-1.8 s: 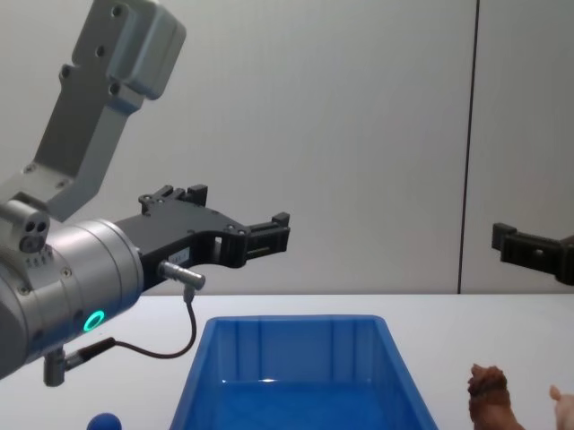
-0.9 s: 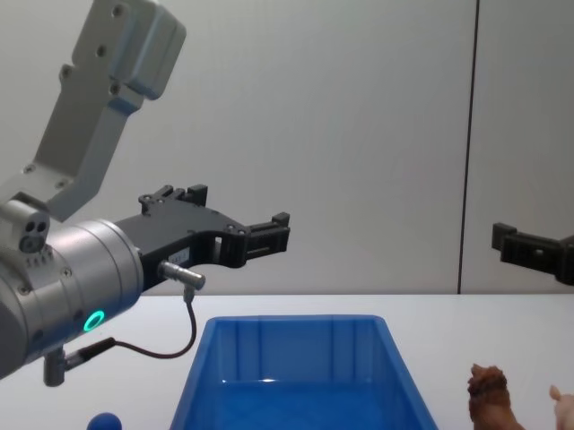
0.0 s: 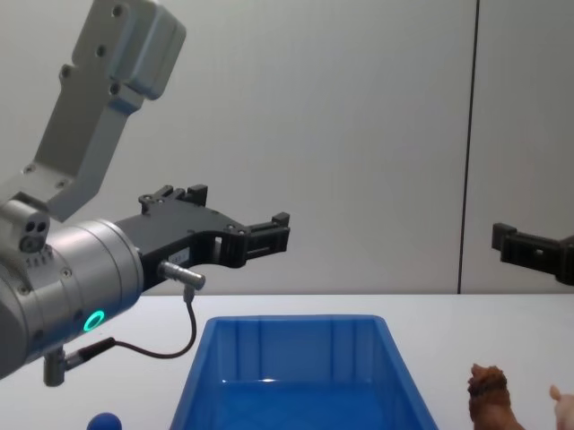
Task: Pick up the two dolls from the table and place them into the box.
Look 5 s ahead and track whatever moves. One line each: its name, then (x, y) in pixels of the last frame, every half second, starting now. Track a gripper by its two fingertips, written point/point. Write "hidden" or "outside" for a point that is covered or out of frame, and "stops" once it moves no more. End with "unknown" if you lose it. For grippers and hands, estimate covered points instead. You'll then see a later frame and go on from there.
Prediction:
pink toy pig: (566, 413) (566, 413) (566, 413) (566, 413) (566, 413) (561, 413) (563, 380) (551, 319) (480, 292) (374, 315) (272, 420)
right gripper: (500, 236)/(572, 227) (519, 265)/(572, 255) (542, 322)/(572, 310) (541, 373)/(572, 360) (540, 424)/(572, 410) (547, 428)/(572, 426) (556, 399)/(572, 394) (533, 337)/(557, 328) (455, 306)/(486, 297) (362, 306)/(400, 294) (316, 321)/(386, 303)

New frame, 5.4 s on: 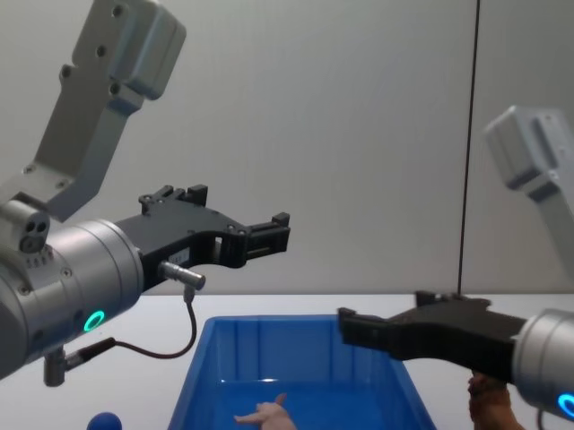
brown toy lion: (493, 406) (493, 406) (493, 406) (493, 406) (487, 407) (484, 392) (478, 337) (424, 320) (355, 380) (326, 404) (325, 404)
right gripper: (344, 320)/(422, 302) (407, 323)/(491, 305) (441, 359)/(526, 342) (454, 403)/(534, 390) (467, 428)/(526, 423) (479, 416)/(512, 412) (472, 364)/(504, 354) (419, 304)/(456, 293) (357, 286)/(414, 271) (356, 289)/(433, 271) (408, 290)/(493, 275)

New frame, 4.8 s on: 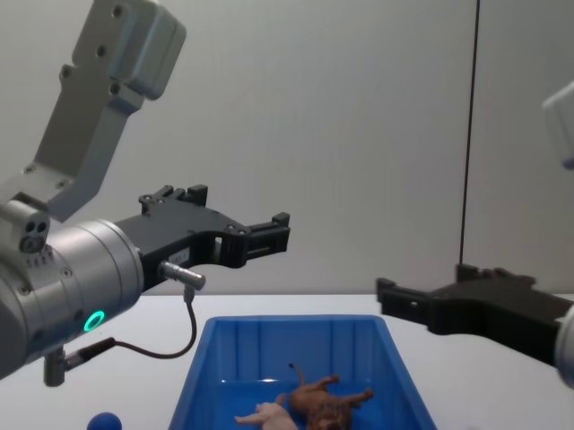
left gripper: (199, 193)/(283, 221) (199, 193)/(283, 221) (199, 193)/(283, 221) (188, 199)/(271, 226) (148, 220)/(233, 246) (102, 261)/(187, 285) (70, 314)/(155, 334) (56, 362)/(139, 381) (58, 391)/(139, 409) (68, 415)/(133, 428) (82, 425)/(121, 428)
right gripper: (383, 290)/(465, 274) (446, 288)/(535, 277) (471, 288)/(563, 278) (483, 288)/(572, 278) stops

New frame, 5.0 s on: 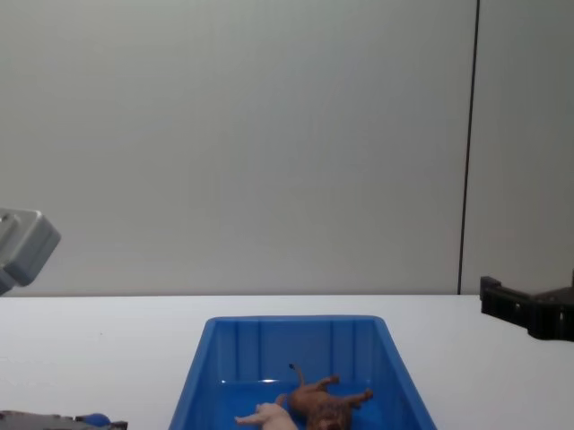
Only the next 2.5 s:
blue rounded toy: (97, 426) (115, 406) (155, 327) (193, 316) (229, 350) (265, 384)
left gripper: (82, 425)/(121, 428) (100, 387)/(135, 391) (140, 305)/(174, 309) (180, 257)/(223, 266) (221, 233)/(279, 248) (262, 208)/(335, 230)

